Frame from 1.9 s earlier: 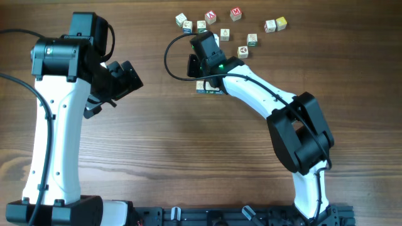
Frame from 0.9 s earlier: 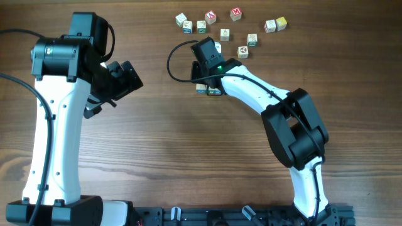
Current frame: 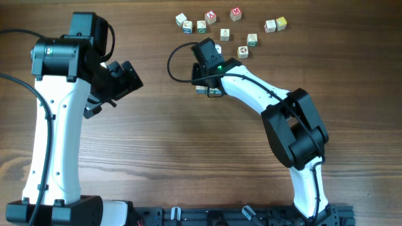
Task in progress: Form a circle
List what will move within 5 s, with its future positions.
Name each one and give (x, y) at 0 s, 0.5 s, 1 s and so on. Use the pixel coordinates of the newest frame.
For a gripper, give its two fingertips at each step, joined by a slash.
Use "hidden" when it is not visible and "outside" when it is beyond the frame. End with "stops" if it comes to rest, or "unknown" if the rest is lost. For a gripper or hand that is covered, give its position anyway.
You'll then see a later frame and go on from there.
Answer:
robot's right gripper: (201, 76)/(202, 76) (202, 76)/(202, 76) (202, 77)/(202, 77) (202, 77)/(202, 77) (202, 76)/(202, 76) (190, 74)/(191, 74) (189, 89)/(189, 89) (195, 96)/(195, 96) (199, 94)/(199, 94) (200, 97)/(200, 97) (200, 97)/(200, 97)

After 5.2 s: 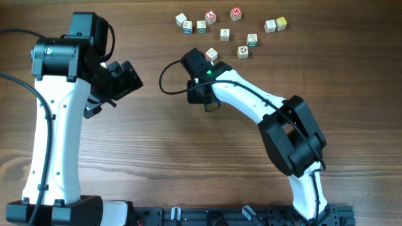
robot's right gripper: (200, 97)/(200, 97) (200, 99)/(200, 99) (201, 97)/(201, 97) (201, 96)/(201, 96) (198, 98)/(199, 98) (189, 83)/(189, 83) (187, 79)/(187, 79) (190, 84)/(190, 84) stops

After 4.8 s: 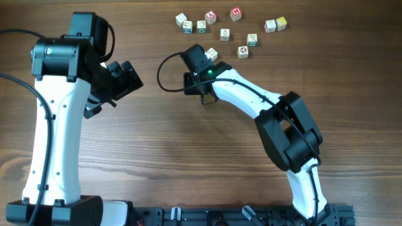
robot's right gripper: (194, 85)/(194, 85) (189, 81)/(189, 81) (211, 71)/(211, 71) (231, 94)/(232, 94) (226, 99)/(226, 99) (222, 99)/(223, 100) (224, 100)/(224, 100) (223, 99)/(224, 99) (223, 97)/(223, 97) stops

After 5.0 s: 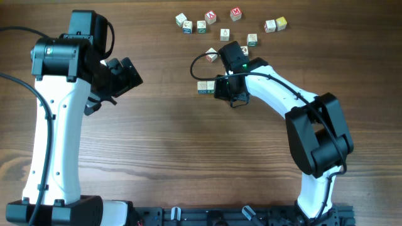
robot's right gripper: (222, 95)/(222, 95) (222, 95)/(222, 95) (221, 94)/(221, 94) (221, 94)/(221, 94) (225, 102)/(225, 102) (241, 83)/(260, 86) (268, 86)/(306, 95) (323, 72)/(364, 91) (333, 78)/(377, 86) (326, 103)/(369, 103) (315, 107)/(353, 108)

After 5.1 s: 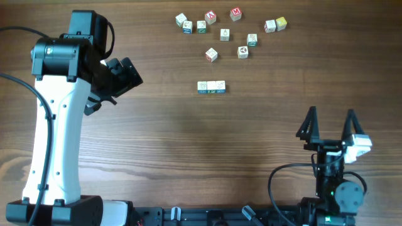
robot's left gripper: (103, 98)/(136, 79) (103, 98)/(136, 79) (103, 98)/(136, 79) (103, 98)/(136, 79) (110, 81)/(142, 63) (136, 88)/(169, 82) (102, 128)/(129, 116) (94, 124)/(124, 115) (89, 124)/(122, 116) (95, 122)/(129, 117) (95, 122)/(129, 117)
robot's right gripper: (313, 107)/(349, 109) (306, 112)/(340, 117) (301, 113)/(335, 116) stops

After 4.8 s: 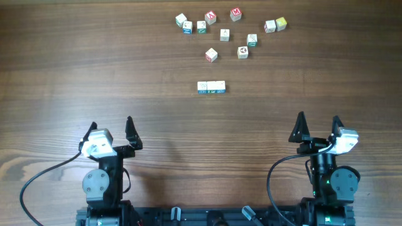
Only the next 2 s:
robot's right gripper: (301, 113)/(334, 116) (297, 113)/(331, 115) (289, 116)/(324, 113) stops

